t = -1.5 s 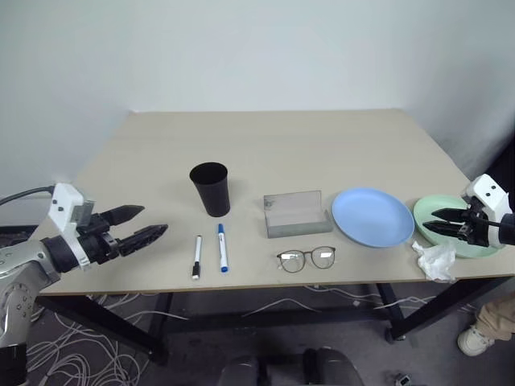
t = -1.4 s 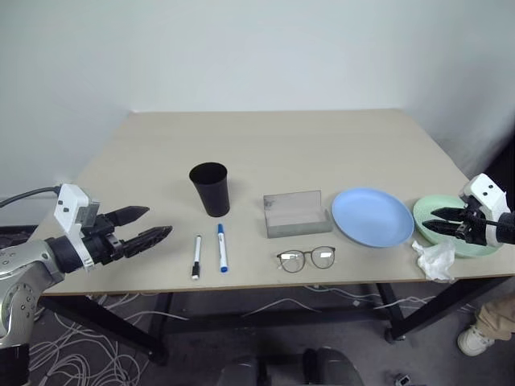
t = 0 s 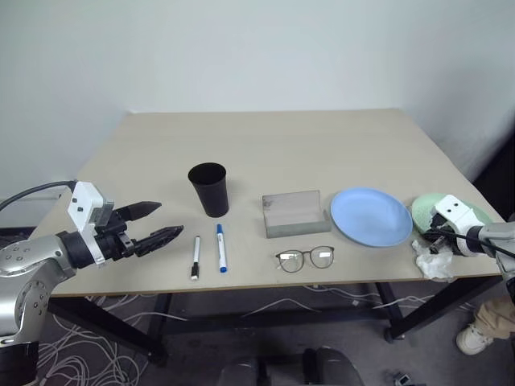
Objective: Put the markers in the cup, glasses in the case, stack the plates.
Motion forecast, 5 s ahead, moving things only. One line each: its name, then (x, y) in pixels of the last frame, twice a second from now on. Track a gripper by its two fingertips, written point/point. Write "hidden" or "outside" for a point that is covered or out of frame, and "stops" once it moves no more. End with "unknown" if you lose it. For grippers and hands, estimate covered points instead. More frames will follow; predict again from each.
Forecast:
green plate: (452, 224) (433, 205) (377, 194) (366, 210) (373, 213) stops
crumpled white tissue: (435, 261) (433, 259) (435, 261) (435, 261) (435, 261) (435, 261) (435, 261) (435, 261) (435, 261) (433, 260) (420, 250)
right gripper: (430, 224)/(422, 235) (420, 214)/(414, 221) (376, 213)/(372, 218) (365, 231)/(362, 236) (369, 233)/(366, 240) (365, 231)/(363, 244) (394, 226)/(388, 245) (437, 232)/(428, 248) (456, 241)/(442, 254) (445, 248)/(433, 257) (426, 243)/(420, 248)

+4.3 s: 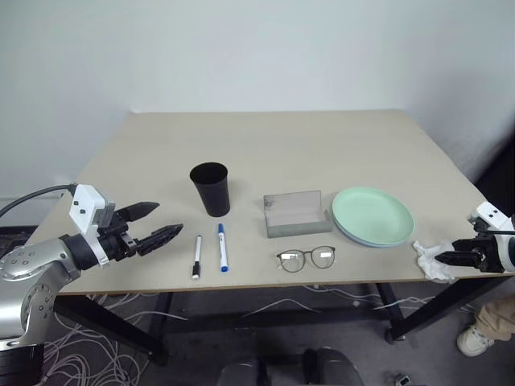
crumpled white tissue: (435, 261) (430, 259) (405, 236) (380, 214) (381, 210) stops
left gripper: (159, 204)/(183, 225) (159, 204)/(183, 225) (162, 202)/(185, 223) (164, 199)/(187, 221) (173, 200)/(195, 224) (227, 198)/(239, 228) (273, 217)/(276, 248) (296, 223)/(299, 252) (306, 223)/(309, 250) (317, 224)/(320, 248) (318, 227)/(321, 252)
right gripper: (451, 244)/(435, 257) (435, 253)/(430, 257) (412, 228)/(407, 235) (389, 204)/(384, 213) (402, 183)/(393, 207) (399, 192)/(395, 219) (396, 197)/(392, 223) (394, 200)/(389, 227) (393, 202)/(388, 229) (391, 205)/(386, 231) (391, 207)/(385, 234)

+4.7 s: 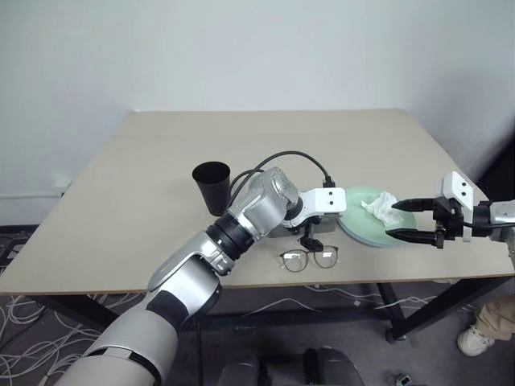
dark-framed glasses: (310, 258) (310, 258) (310, 258) (310, 258) (310, 257) (309, 256) (316, 230) (318, 214) (315, 215) (311, 215) (311, 220)
gray glasses case: (299, 214) (299, 214) (299, 214) (299, 214) (299, 214) (299, 214) (302, 215) (303, 215) (306, 215) (308, 215) (310, 218)
left gripper: (319, 224)/(323, 249) (317, 230)/(319, 254) (315, 236)/(315, 260) (315, 239)/(315, 260) (314, 243)/(314, 258) (311, 252)/(311, 257) (316, 229)/(317, 234) (317, 214)/(318, 219) (315, 214)/(315, 220) (312, 215)/(313, 221) (312, 221)/(312, 226)

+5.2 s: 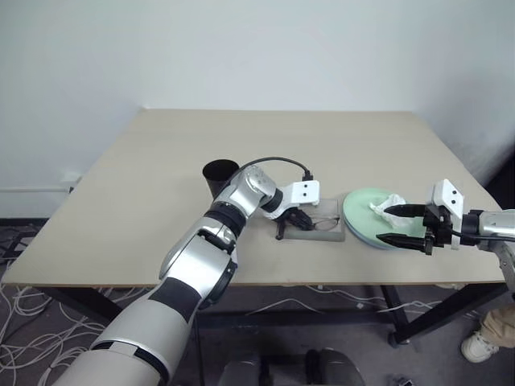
dark-framed glasses: (311, 222) (310, 223) (309, 225) (309, 227) (309, 227) (309, 227) (309, 227) (309, 227) (309, 227) (311, 229) (313, 233)
left gripper: (311, 224)/(311, 228) (310, 223)/(310, 228) (307, 215)/(308, 230) (299, 203)/(302, 232) (286, 193)/(290, 220) (285, 193)/(289, 212) (285, 194)/(288, 203) (282, 196)/(284, 202) (279, 201)/(281, 207) (280, 208)/(282, 214) (280, 205)/(283, 222)
right gripper: (383, 211)/(376, 236) (383, 211)/(376, 236) (382, 211)/(375, 236) (380, 210)/(372, 235) (378, 208)/(371, 234) (376, 208)/(369, 234) (375, 209)/(368, 235) (374, 209)/(367, 235) (373, 209)/(366, 234) stops

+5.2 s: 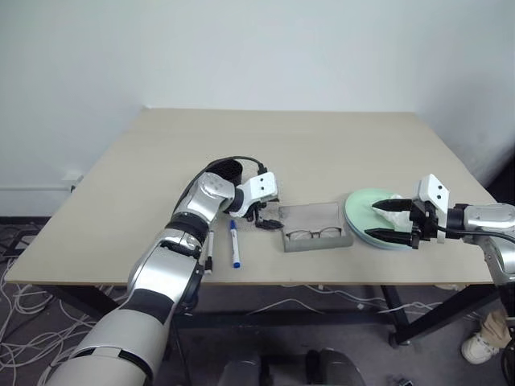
gray glasses case: (314, 228) (314, 228) (314, 228) (314, 228) (318, 239) stops
left gripper: (279, 200)/(284, 225) (274, 179)/(284, 209) (279, 191)/(283, 197) (282, 199)/(286, 205) (298, 218)/(299, 226) (305, 229)/(305, 237) (298, 221)/(298, 230) (284, 203)/(286, 212) (266, 201)/(276, 212) (241, 208)/(264, 221) (220, 218)/(249, 224)

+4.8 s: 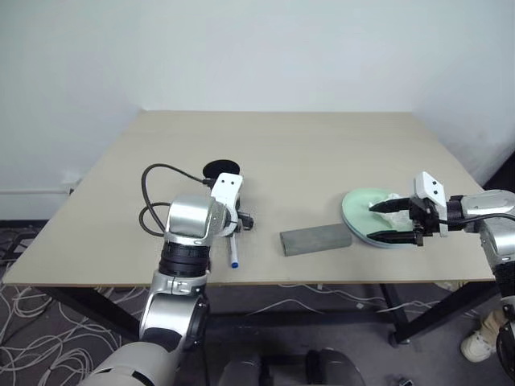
blue-capped marker: (233, 244) (233, 244) (231, 244) (251, 234) (263, 186) (225, 129) (207, 122) (214, 141) (223, 175) (226, 188) (225, 189)
left gripper: (220, 214)/(249, 221) (220, 225)/(248, 228) (226, 231)/(239, 233) (252, 221)/(260, 224) (266, 168)/(274, 173) (220, 110)/(229, 112) (200, 104)/(209, 104) (204, 114)/(218, 115) (204, 125)/(232, 130) (203, 137)/(237, 145) (202, 157)/(233, 169)
right gripper: (369, 209)/(366, 236) (370, 206)/(368, 232) (371, 205)/(368, 232) (371, 204)/(367, 230) (370, 201)/(367, 228) (369, 200)/(366, 226) (369, 190)/(365, 217) (369, 181)/(365, 207) (369, 179)/(365, 205) stops

